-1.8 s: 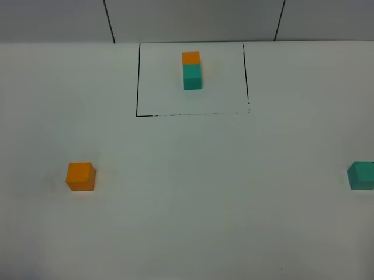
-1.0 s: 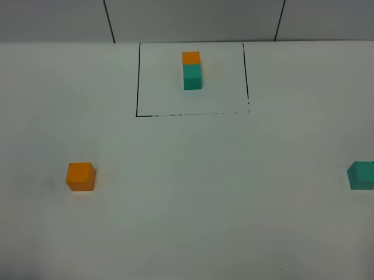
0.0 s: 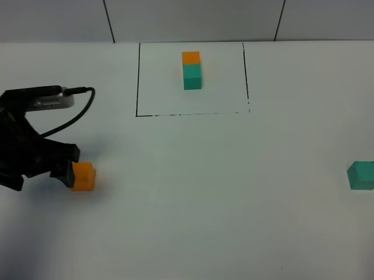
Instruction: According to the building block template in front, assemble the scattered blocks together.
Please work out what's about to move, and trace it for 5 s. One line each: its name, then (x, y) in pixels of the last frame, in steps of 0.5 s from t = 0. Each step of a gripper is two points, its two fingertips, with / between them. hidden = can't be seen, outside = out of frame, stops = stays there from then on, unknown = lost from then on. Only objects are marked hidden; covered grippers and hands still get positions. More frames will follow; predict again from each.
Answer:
orange cube: (81, 177) (81, 177) (81, 177) (80, 177) (88, 162) (143, 137) (203, 125) (206, 137) stops
left gripper: (19, 190)/(71, 187) (34, 186)/(82, 183) (48, 183)/(94, 180) (60, 184)/(94, 181) (72, 162)/(100, 167) (135, 132)/(156, 144) (203, 126)/(207, 142) (205, 136)/(209, 152) (204, 136)/(206, 154) (203, 137)/(204, 155) (203, 126)/(207, 144)

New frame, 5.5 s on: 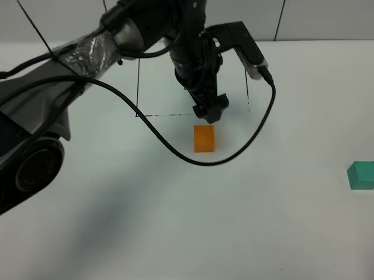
left gripper: (205, 105)/(213, 121) (139, 82)/(152, 94) outside outside outside outside outside outside outside outside outside

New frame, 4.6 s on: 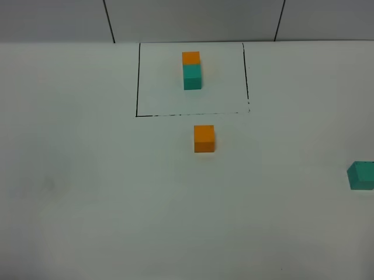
teal cube: (362, 176) (362, 176) (362, 176) (362, 176) (362, 176) (362, 176) (362, 176) (362, 176) (362, 176) (357, 171) (316, 152)
right gripper: outside outside outside outside outside outside outside (346, 178)/(373, 181) (344, 182)/(373, 184) (343, 184)/(369, 178) (317, 167)/(325, 151)

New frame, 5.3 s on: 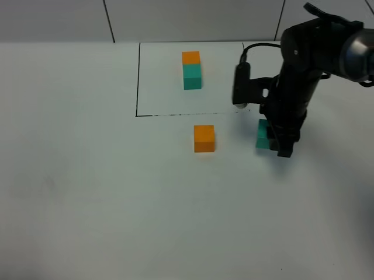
teal cube: (268, 135) (249, 138) (239, 139) (235, 140) (231, 140) (227, 139) stops
right gripper: (276, 150)/(274, 132) (258, 152)/(256, 134) (248, 153)/(245, 136) (243, 154)/(241, 136) (239, 155)/(237, 136) (235, 155)/(234, 135) (233, 155)/(232, 135) (233, 155)/(232, 136) (233, 155)/(232, 136) (233, 155)/(232, 136) (239, 152)/(238, 125)

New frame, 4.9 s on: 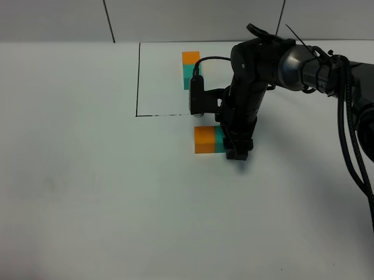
orange cube: (205, 140) (205, 140) (205, 140) (205, 140) (205, 140) (205, 140) (205, 140) (203, 135) (200, 123) hidden hidden
teal cube: (225, 139) (225, 139) (225, 139) (225, 139) (225, 139) (225, 139) hidden hidden (216, 135) (218, 146) (213, 153)
right gripper: (234, 159)/(232, 131) (253, 130)/(255, 106) (316, 131)/(305, 111) (278, 133)/(274, 112) (246, 145)/(245, 118) (225, 158)/(225, 126) (219, 161)/(218, 130) (214, 156)/(217, 130) (202, 142)/(216, 122) (205, 147)/(230, 142) (201, 155)/(225, 153)

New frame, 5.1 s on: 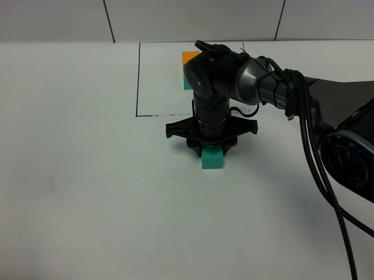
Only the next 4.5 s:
right gripper: (200, 156)/(224, 155) (199, 157)/(223, 156) (185, 157)/(227, 153) (199, 138)/(250, 136) (246, 97)/(298, 98) (323, 83)/(373, 89) (354, 102)/(373, 106) outside outside outside

